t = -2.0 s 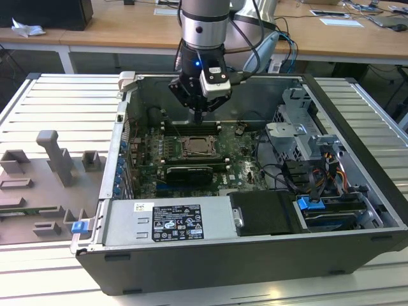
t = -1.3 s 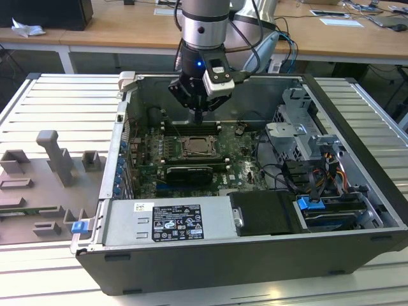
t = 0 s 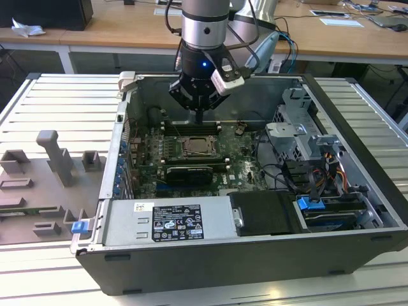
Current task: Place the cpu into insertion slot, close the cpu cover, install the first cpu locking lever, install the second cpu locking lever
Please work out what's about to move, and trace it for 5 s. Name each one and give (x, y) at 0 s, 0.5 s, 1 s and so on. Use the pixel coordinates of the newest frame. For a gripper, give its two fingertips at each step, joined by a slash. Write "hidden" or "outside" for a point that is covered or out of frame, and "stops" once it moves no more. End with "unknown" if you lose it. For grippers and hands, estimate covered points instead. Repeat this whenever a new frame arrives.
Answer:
gripper: (198, 125)/(198, 125) (198, 125)/(197, 125) (194, 125)/(193, 125) (190, 125)/(190, 125) (185, 125)/(185, 125) (179, 125)/(178, 125) (171, 126)/(171, 126) (165, 128)/(164, 128) stops

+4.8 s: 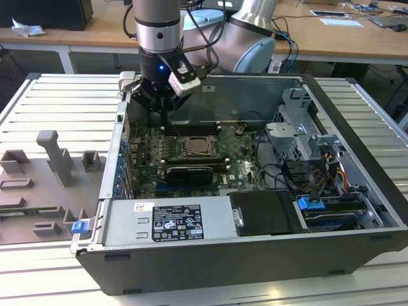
metal CPU locking lever: (173, 126) (173, 126) (174, 125) (175, 125) (175, 125) (180, 125) (186, 126) (191, 129) stops
gripper: (164, 126)/(164, 126) (164, 125)/(164, 125) (165, 124)/(164, 124) (166, 124)/(166, 124) (170, 124)/(170, 124) (178, 124)/(177, 124) (183, 124)/(183, 124) (189, 124)/(189, 124) (190, 123)/(190, 123) (192, 124)/(192, 124) (194, 125)/(193, 125)

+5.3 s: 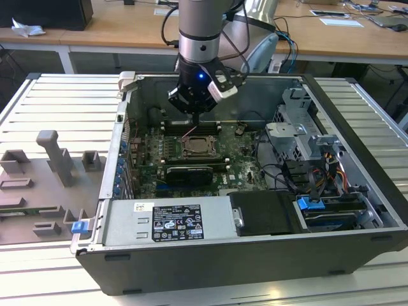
gripper: (195, 126)/(195, 126) (198, 127)/(197, 127) (200, 129)/(200, 129) (200, 129)/(200, 129) (200, 129)/(200, 129) (201, 131)/(201, 131) (203, 132)/(203, 132) stops

